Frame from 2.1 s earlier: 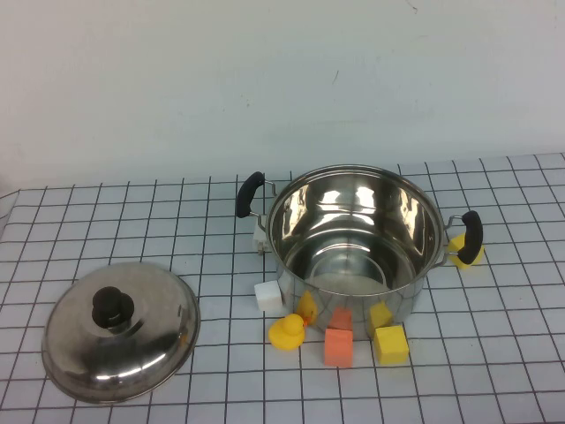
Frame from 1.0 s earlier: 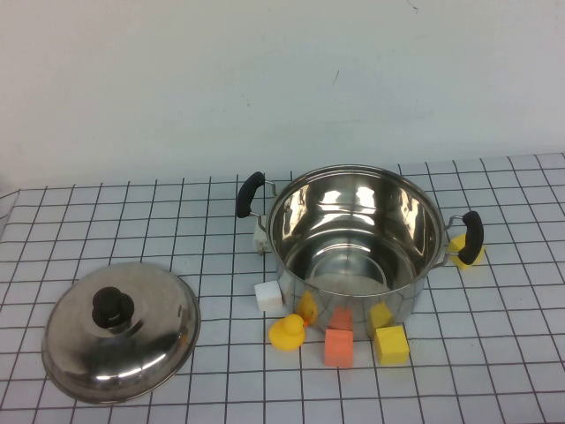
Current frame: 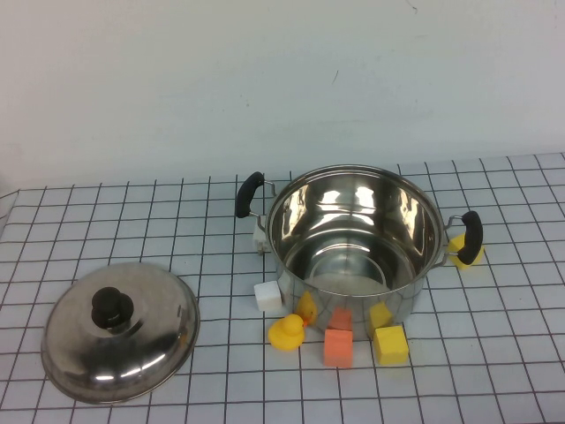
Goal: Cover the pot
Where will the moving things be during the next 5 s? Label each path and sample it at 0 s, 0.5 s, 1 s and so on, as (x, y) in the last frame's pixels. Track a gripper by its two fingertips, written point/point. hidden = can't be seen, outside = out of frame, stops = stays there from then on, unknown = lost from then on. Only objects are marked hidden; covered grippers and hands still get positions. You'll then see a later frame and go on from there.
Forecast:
steel pot lid with black knob: (121, 332) (121, 332) (121, 332) (121, 332) (121, 332) (121, 332) (119, 332) (115, 333) (103, 318) (125, 169) (300, 167)
robot's left gripper: outside outside outside (26, 200)/(26, 200) (71, 281)/(71, 281) (80, 304)/(120, 299) (85, 285)/(126, 283) (91, 287)/(115, 284) (79, 269)/(104, 266) (84, 110)/(114, 111) (284, 84)/(310, 89)

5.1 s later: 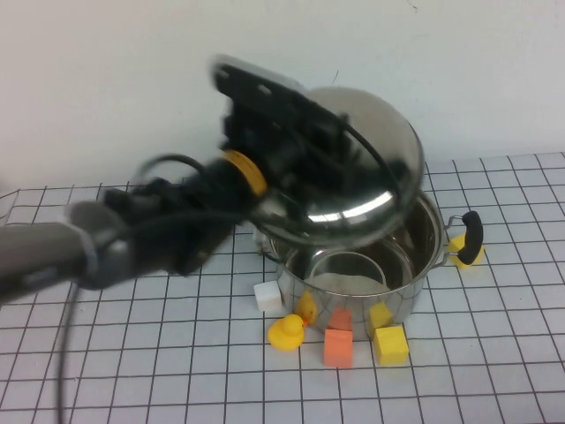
steel pot lid with black knob: (335, 167) (343, 187) (351, 208) (357, 218) (361, 226) (362, 229) (363, 226) (356, 225) stops
robot's left gripper: (318, 106)/(343, 115) (334, 149)/(357, 158) (349, 149)/(371, 158) (355, 160)/(377, 169) (365, 167)/(386, 178) (367, 172)/(388, 183) (368, 166)/(389, 177) (359, 170)/(381, 181) stops

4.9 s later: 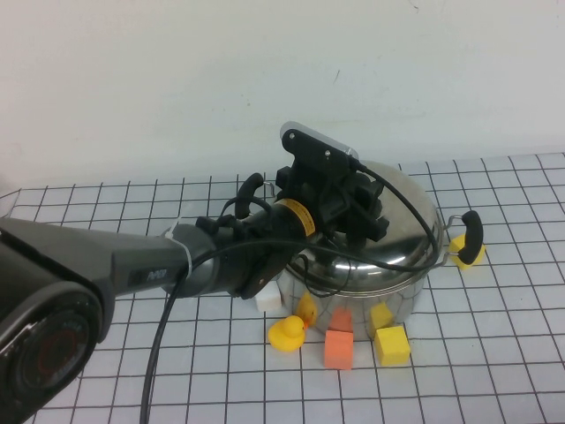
robot's left gripper: (361, 170)/(383, 180) (362, 173)/(383, 183) (360, 159)/(394, 177) (347, 48)/(365, 56) outside (259, 13)/(259, 14) outside (136, 210)/(137, 210) outside outside outside

